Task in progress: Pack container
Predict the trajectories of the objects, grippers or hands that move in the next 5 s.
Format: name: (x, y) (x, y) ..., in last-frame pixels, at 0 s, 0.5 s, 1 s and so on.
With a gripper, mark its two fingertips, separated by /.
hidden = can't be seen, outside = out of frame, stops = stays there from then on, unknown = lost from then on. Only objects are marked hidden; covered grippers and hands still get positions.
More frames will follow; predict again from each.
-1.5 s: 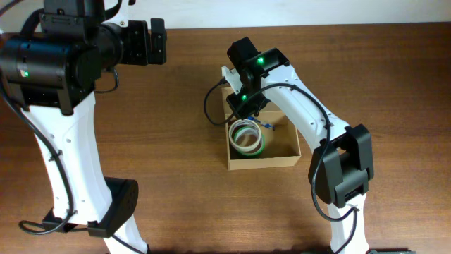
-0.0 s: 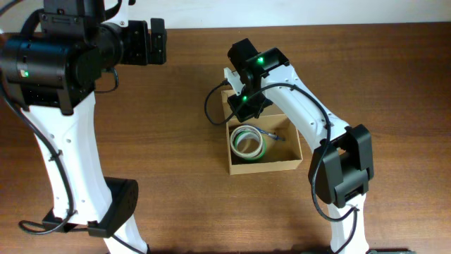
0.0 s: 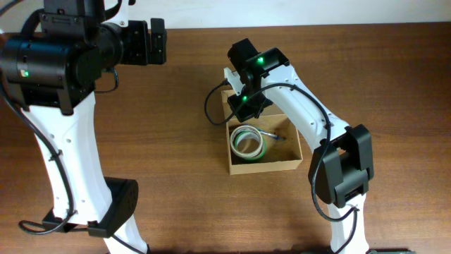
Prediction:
cardboard box with lid: (262, 133) (263, 133) (263, 133) (264, 133) (264, 133) (263, 135) (261, 138) (264, 135) (264, 130) (259, 123) (258, 124)
blue pen: (266, 133) (267, 133) (268, 133) (268, 133) (268, 133) (269, 136) (269, 140) (271, 142) (271, 139) stops
robot's left gripper: (116, 36)/(165, 38) (115, 35)/(164, 38) (126, 46)/(172, 49) (166, 89)/(184, 90) (184, 112)/(184, 112) (209, 106)/(209, 106) (231, 113)/(231, 113) (233, 113)/(233, 113) (233, 96)/(235, 96) (226, 79)/(228, 78) (227, 79)/(229, 78)
robot's right gripper: (243, 117)/(243, 117) (239, 109)/(245, 106) (279, 64)/(323, 54) (369, 80)/(369, 80) (349, 137)/(349, 137) (314, 127)/(314, 127) (303, 135)/(303, 135) (294, 125)/(294, 125) (290, 120)/(290, 120) (293, 112)/(294, 112) (286, 112)/(286, 112)

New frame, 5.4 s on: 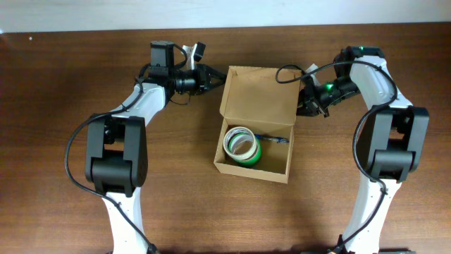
cardboard box with lid: (258, 124) (254, 121) (252, 123) (252, 126) (253, 129) (254, 134) (255, 140) (254, 146) (252, 150) stops
blue pen: (268, 138) (263, 135) (260, 136) (259, 137) (259, 137) (259, 137) (261, 138) (261, 138) hidden hidden hidden
robot's left gripper: (227, 79)/(229, 78) (222, 85)/(226, 82) (226, 88)/(230, 86) (236, 86)/(237, 84) (237, 90)/(237, 88) (254, 99)/(254, 97) (260, 91)/(260, 90) (276, 116)/(276, 114) (257, 136)/(262, 136) (211, 80)/(221, 86) (114, 70)/(125, 73)
robot's right gripper: (286, 112)/(286, 112) (286, 112)/(286, 112) (286, 113)/(286, 113) (290, 112)/(290, 112) (316, 105)/(319, 110) (339, 95)/(340, 96) (321, 97)/(321, 97) (322, 96)/(322, 96) (316, 99)/(316, 99) (277, 118)/(277, 118) (263, 133)/(263, 133)

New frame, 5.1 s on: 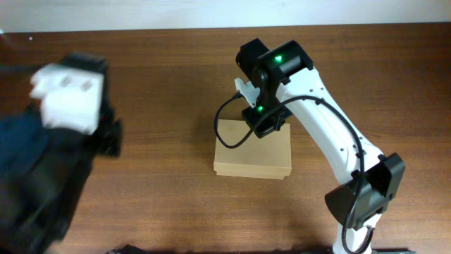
robot's left gripper: (96, 80)/(107, 82) (68, 128)/(78, 129) (66, 138)/(86, 141) outside/(65, 145) outside outside outside outside (26, 230)/(77, 208) (75, 189)/(110, 165) (96, 181)/(127, 160)
robot's right gripper: (263, 134)/(263, 134) (263, 152)/(263, 152) (263, 156)/(263, 156) (271, 116)/(274, 114) (342, 103)/(351, 101) outside outside outside (419, 202)/outside (381, 173)/(425, 189) (348, 162)/(382, 176)

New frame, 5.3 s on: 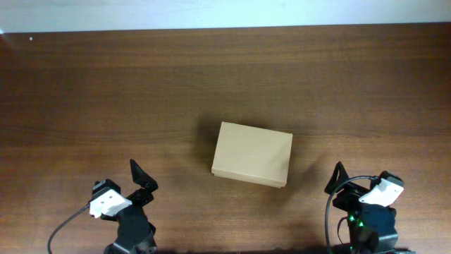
robot's left gripper: (99, 182)/(131, 161) (99, 182)/(131, 161) (99, 182)/(131, 161) (99, 182)/(131, 161) (99, 182)/(131, 161) (99, 182)/(131, 161) (99, 182)/(131, 161) (92, 186)/(122, 162) (63, 203)/(84, 169) stops
robot's right gripper: (340, 165)/(372, 178) (336, 174)/(369, 187) (336, 175)/(369, 188) (340, 173)/(373, 187) (359, 140)/(388, 153) (353, 143)/(381, 156) (349, 146)/(377, 160) stops

